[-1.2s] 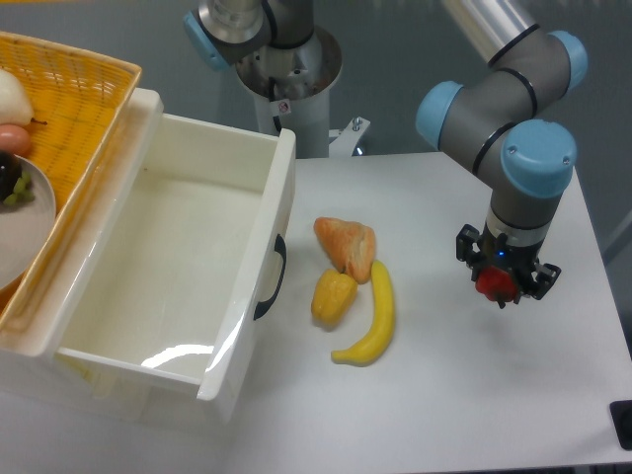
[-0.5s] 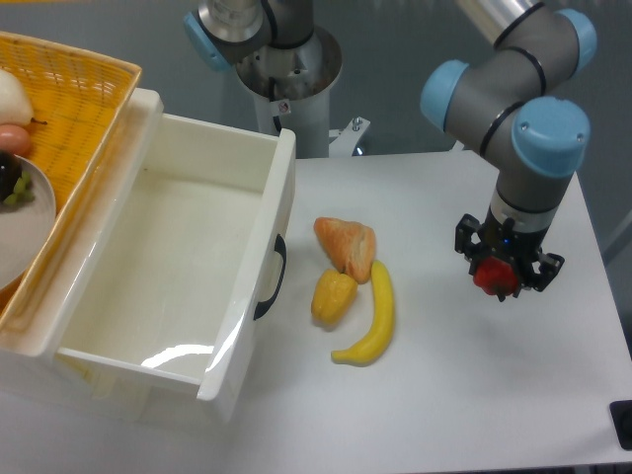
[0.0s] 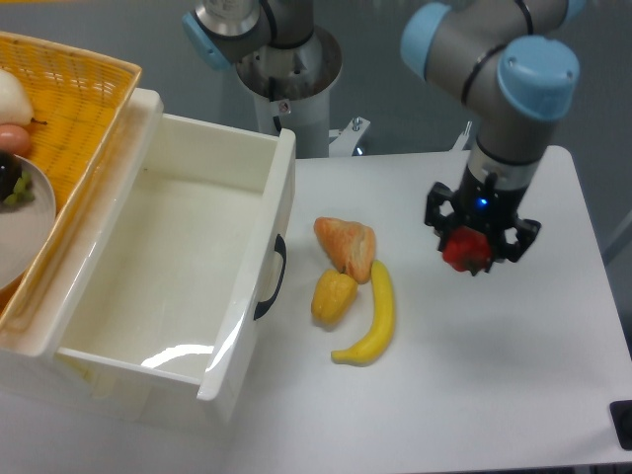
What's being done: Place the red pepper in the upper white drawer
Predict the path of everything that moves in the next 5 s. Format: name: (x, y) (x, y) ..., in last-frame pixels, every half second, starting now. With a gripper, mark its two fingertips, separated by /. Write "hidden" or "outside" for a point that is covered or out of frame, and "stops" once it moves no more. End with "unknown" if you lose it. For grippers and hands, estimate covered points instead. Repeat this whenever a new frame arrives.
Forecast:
red bell pepper: (467, 250) (393, 228) (325, 214) (264, 210) (202, 207) (186, 216) (192, 232) (193, 240) (191, 246) (190, 258) (191, 268)
gripper: (469, 265)/(455, 259) (392, 252)/(376, 246) (323, 234)/(307, 226) (225, 226)/(211, 215) (179, 229)/(167, 217) (184, 238)/(175, 226) (188, 259)/(180, 246) (182, 268)/(175, 254) (179, 272)/(172, 258) (179, 295)/(162, 256) (178, 302)/(157, 253)

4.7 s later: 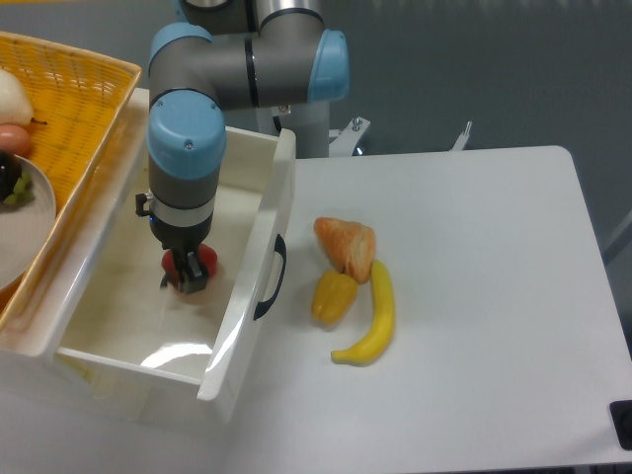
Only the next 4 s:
gripper: (176, 298)/(159, 258) (180, 302)/(157, 250) (191, 309)/(160, 257) (198, 300)/(155, 249) (264, 300)/(198, 262) (390, 284)/(320, 261) (455, 296)/(390, 275) (481, 304)/(425, 279) (497, 305)/(450, 271)

